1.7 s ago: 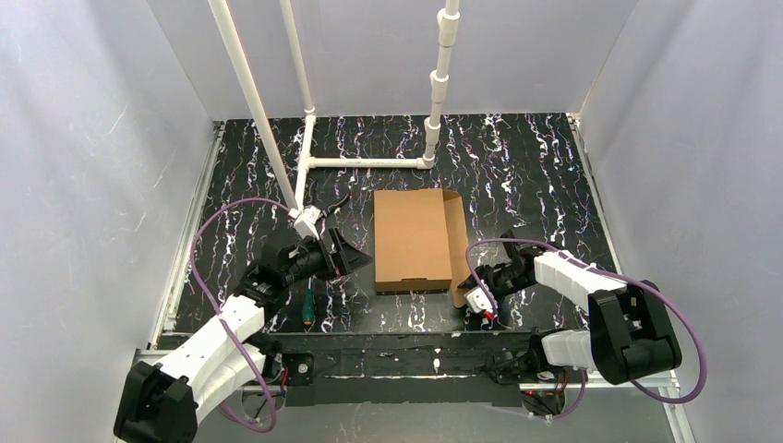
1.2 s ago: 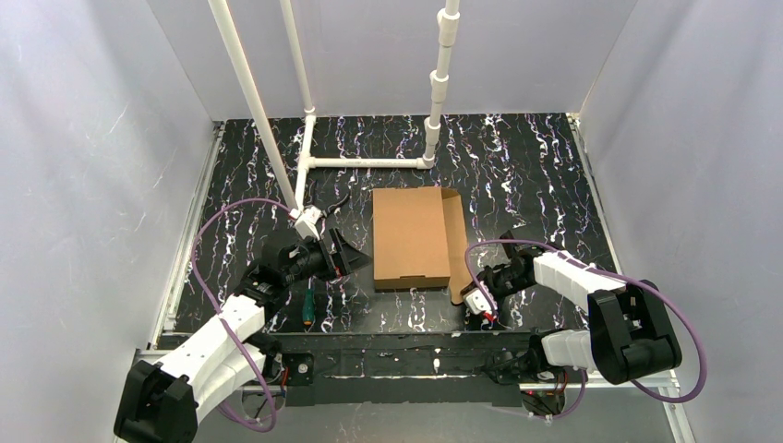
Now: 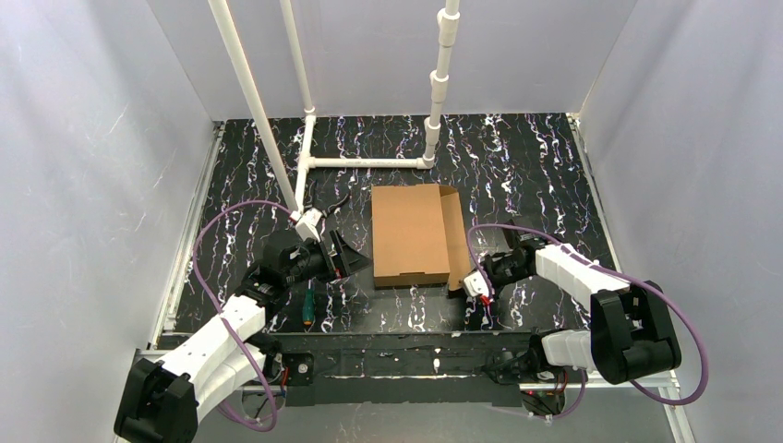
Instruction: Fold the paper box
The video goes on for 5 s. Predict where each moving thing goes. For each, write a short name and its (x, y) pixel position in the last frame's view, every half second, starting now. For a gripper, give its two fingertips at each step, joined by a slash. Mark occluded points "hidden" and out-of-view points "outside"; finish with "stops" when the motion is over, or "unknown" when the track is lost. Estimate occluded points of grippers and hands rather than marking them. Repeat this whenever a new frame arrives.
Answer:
robot's right gripper: (462, 288)/(460, 282) (461, 282)/(459, 279) (459, 278)/(457, 274) (458, 280)/(456, 274) (454, 278)/(453, 273) (454, 276)/(454, 275) (454, 274)/(454, 273) stops

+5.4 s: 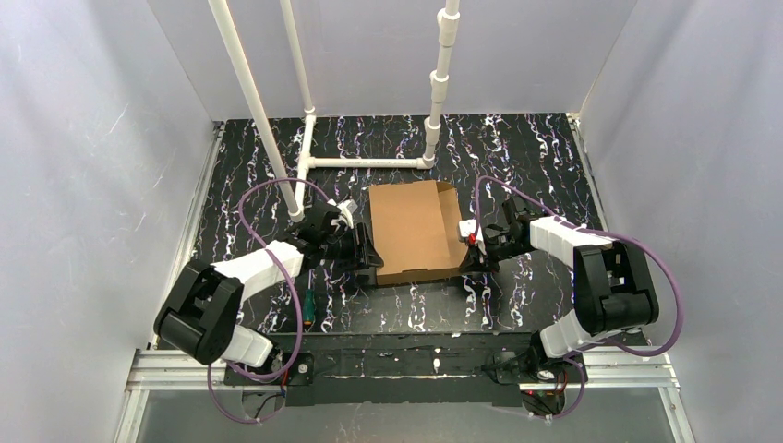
robot's left gripper: (370, 265)/(381, 264) (370, 265)/(381, 263) (371, 264)/(381, 262) (372, 264)/(381, 262) (372, 264)/(382, 262) (372, 264)/(382, 262) (373, 264)/(383, 262) (374, 264)/(383, 262) (362, 264)/(379, 260) (360, 232)/(380, 224) (368, 230)/(385, 225)
robot's right gripper: (459, 271)/(459, 270) (456, 270)/(456, 270) (455, 271)/(455, 270) (448, 271)/(448, 270) (460, 258)/(461, 241) (482, 253)/(482, 253) (463, 263)/(463, 263) (446, 267)/(446, 267) (481, 216)/(481, 216) (439, 187)/(439, 187) (426, 186)/(426, 186)

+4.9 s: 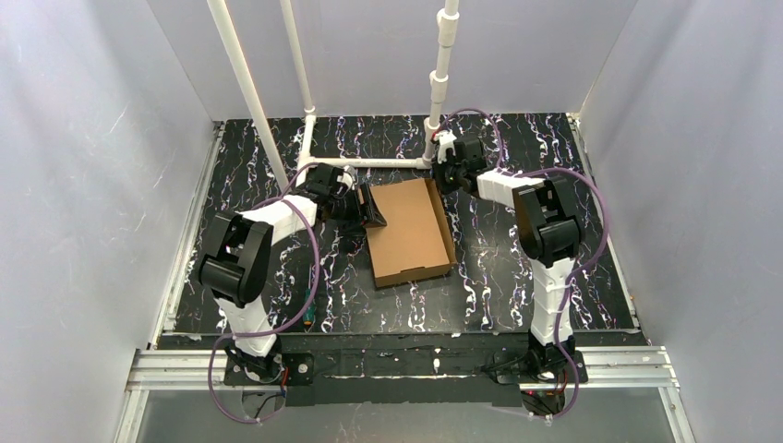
robot's left gripper: (367, 229)/(384, 224) (370, 236)/(386, 231) (365, 238)/(384, 234) (355, 264)/(374, 259) (375, 282)/(392, 278) (394, 270)/(411, 265) (390, 275)/(406, 269) (402, 277)/(416, 273) (399, 279)/(414, 275) (398, 282)/(412, 278) (371, 272)/(395, 268)
robot's right gripper: (430, 186)/(431, 186) (424, 190)/(424, 190) (453, 196)/(454, 196) (463, 251)/(464, 250) (453, 266)/(453, 266) (457, 225)/(457, 225) (471, 236)/(471, 236) (459, 241)/(459, 241) (474, 235)/(474, 235) (457, 242)/(457, 242) (468, 231)/(468, 231)

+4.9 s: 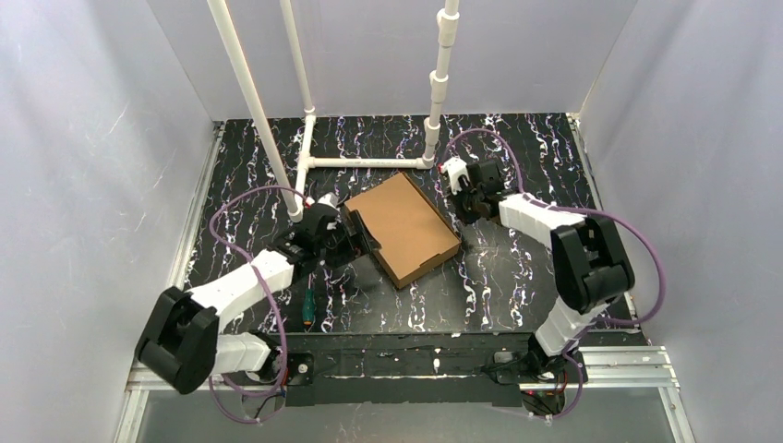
brown cardboard box: (403, 229) (407, 237) (413, 243) (416, 245) (417, 251) (419, 259) stops
robot's left gripper: (356, 256)/(380, 248) (371, 249)/(388, 243) (375, 264)/(393, 260) (371, 236)/(392, 229) (375, 245)/(394, 240) (376, 259)/(393, 255) (377, 263)/(394, 260) (379, 260)/(396, 257) (368, 242)/(391, 240) (356, 280)/(376, 272) (380, 278)/(397, 272)
robot's right gripper: (458, 215)/(458, 215) (447, 243)/(447, 243) (471, 237)/(471, 237) (444, 197)/(444, 197) (432, 203)/(432, 203) (450, 209)/(450, 209) (429, 209)/(429, 209) (430, 203)/(430, 203) (475, 190)/(491, 180) (452, 247)/(471, 231) (445, 253)/(459, 243)

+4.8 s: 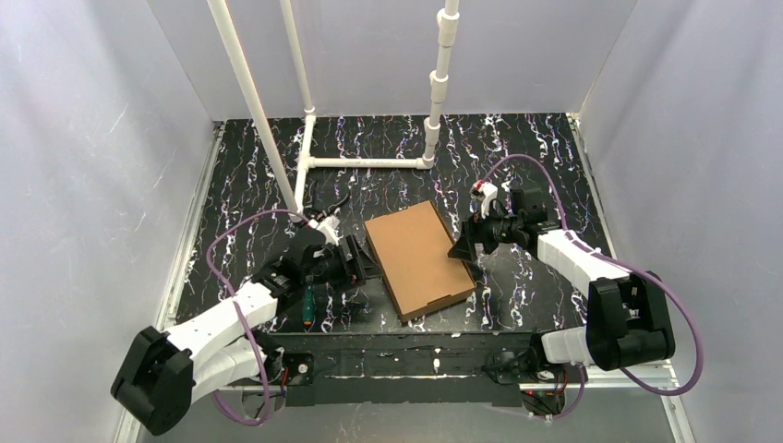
brown cardboard box: (420, 261) (421, 260) (430, 251) (449, 227) (452, 221) (443, 227) (472, 245) (481, 247) (481, 247) (480, 245) (476, 234)
robot's left gripper: (367, 280)/(383, 273) (385, 275)/(400, 270) (397, 270)/(411, 266) (422, 250)/(437, 245) (423, 248)/(439, 242) (408, 249)/(424, 242) (394, 254)/(409, 247) (386, 247)/(398, 245) (362, 248)/(374, 251) (358, 254)/(379, 260) (359, 261)/(380, 266)
robot's right gripper: (448, 253)/(465, 240) (442, 259)/(455, 250) (451, 246)/(459, 242) (465, 208)/(474, 202) (459, 203)/(467, 195) (425, 239)/(428, 230) (436, 264)/(441, 246) (489, 245)/(504, 234) (516, 262)/(523, 247) (500, 307)/(500, 307) (481, 281)/(481, 281)

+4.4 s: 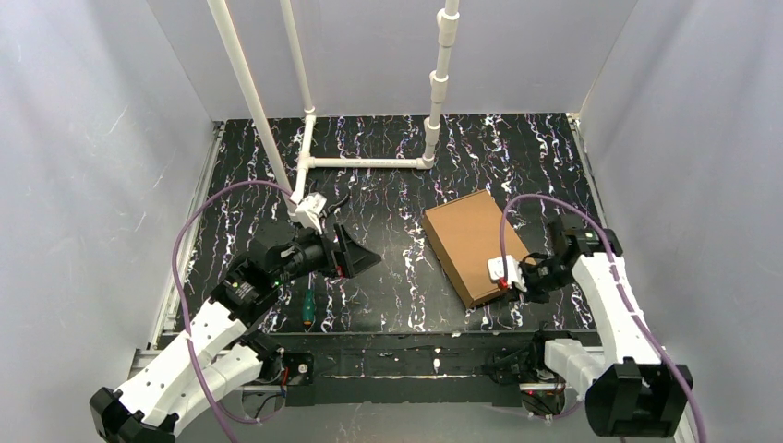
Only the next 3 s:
brown cardboard box: (481, 247) (477, 236) (472, 225) (469, 215) stops
robot's left gripper: (359, 252)/(380, 257) (358, 260)/(378, 265) (358, 250)/(381, 256) (343, 215)/(372, 224) (333, 213)/(363, 225) (328, 214)/(358, 226) (324, 216)/(355, 228)
robot's right gripper: (505, 299)/(505, 299) (492, 305)/(492, 305) (468, 250)/(470, 243) (520, 177)/(558, 159) (526, 174)/(568, 165) (529, 176)/(571, 169) (529, 177)/(570, 171)

